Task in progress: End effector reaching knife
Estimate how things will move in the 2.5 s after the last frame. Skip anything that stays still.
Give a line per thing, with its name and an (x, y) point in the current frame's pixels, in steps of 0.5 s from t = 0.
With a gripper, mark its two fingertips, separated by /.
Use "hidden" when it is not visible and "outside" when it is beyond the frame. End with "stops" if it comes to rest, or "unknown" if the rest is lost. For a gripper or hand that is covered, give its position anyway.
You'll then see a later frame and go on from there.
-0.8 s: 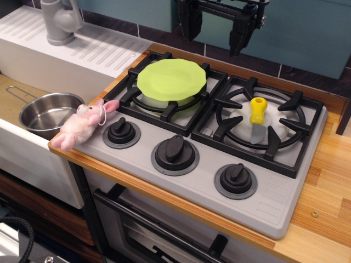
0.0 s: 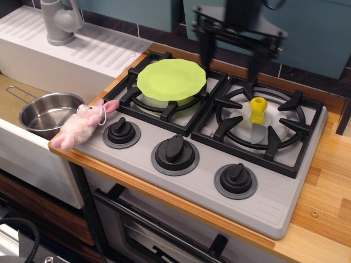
black robot gripper: (205, 68)/(251, 83) (224, 80)/(270, 93) (230, 91)/(276, 104) (233, 107)/(278, 120) (234, 114)/(277, 126) (235, 116)/(277, 127)

